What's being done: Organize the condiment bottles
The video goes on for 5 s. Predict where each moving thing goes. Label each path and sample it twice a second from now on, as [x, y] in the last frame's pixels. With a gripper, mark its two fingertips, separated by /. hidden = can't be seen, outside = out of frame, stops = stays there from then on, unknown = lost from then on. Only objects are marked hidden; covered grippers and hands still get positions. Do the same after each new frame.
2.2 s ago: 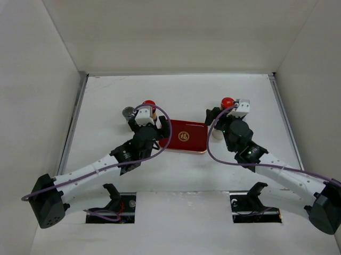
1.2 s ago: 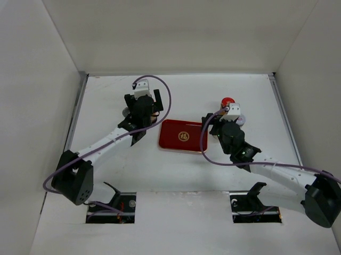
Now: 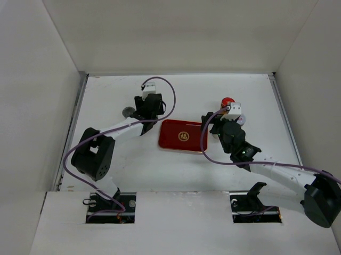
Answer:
red-lidded dark sauce jar: hidden [150, 112] hidden hidden [169, 122] stops
black-capped white bottle: [219, 129] [219, 129] [219, 129] [219, 129] [219, 129] [219, 129] [219, 129] [207, 126] [192, 125] [188, 124] [188, 124]
robot's left gripper: [144, 107]/[157, 106] [150, 101]/[164, 100] [163, 116]/[177, 117] [163, 115]/[176, 116] [159, 110]/[179, 111] [149, 112]/[170, 112] [137, 132]/[156, 131] [134, 133]/[153, 131] stops
robot's right gripper: [203, 116]/[220, 116] [204, 116]/[221, 116] [212, 115]/[219, 115] [208, 114]/[224, 115] [213, 115]/[232, 118] [216, 119]/[234, 123] [217, 120]/[229, 123] [208, 118]/[220, 119] [185, 117]/[197, 117] [181, 112]/[198, 113] [218, 100]/[235, 105]

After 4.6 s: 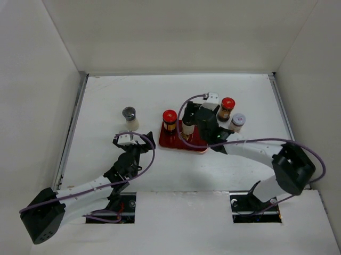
red-lidded dark sauce jar: [226, 109] [226, 109] [225, 109] [209, 114] [202, 120] stops
gray-capped salt grinder: [131, 118] [131, 118] [131, 118] [131, 118] [131, 118] [131, 118] hidden hidden hidden [155, 135] hidden
robot's left gripper: [132, 134]/[151, 131] [132, 134]/[151, 132] [132, 134]/[150, 131] [131, 134]/[150, 131] [130, 133]/[149, 130] [128, 128]/[147, 123] [118, 117]/[137, 109] [118, 115]/[135, 108] [123, 113]/[134, 109] [139, 121]/[152, 119] [159, 130]/[172, 131]
robot's right gripper: [187, 108]/[204, 110] [219, 102]/[236, 107] [220, 102]/[233, 105] [203, 104]/[217, 105] [196, 115]/[210, 115] [196, 109]/[214, 110] [203, 114]/[221, 116] [201, 114]/[219, 116] [201, 114]/[218, 116] [205, 113]/[223, 115] [217, 112]/[223, 113]

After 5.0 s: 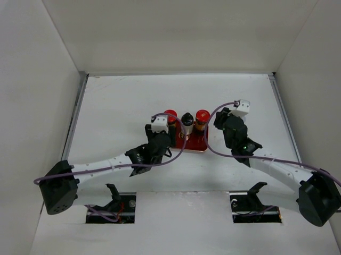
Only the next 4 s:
white-lidded spice jar: [237, 123] hidden hidden [237, 123] [237, 123] [236, 123] [222, 130] [201, 139] [194, 138]
robot's left gripper: [159, 130]/[172, 131] [166, 124]/[179, 125] [168, 125]/[183, 127] [156, 119]/[177, 119] [133, 125]/[152, 121] [129, 129]/[148, 125] [128, 132]/[147, 127] [127, 132]/[145, 126] [132, 133]/[150, 128]
robot's right gripper: [217, 112]/[223, 113] [218, 111]/[224, 113] [217, 110]/[228, 113] [230, 107]/[247, 114] [236, 116]/[252, 123] [232, 116]/[245, 121] [222, 119]/[235, 123] [196, 132]/[209, 132] [186, 131]/[201, 129]

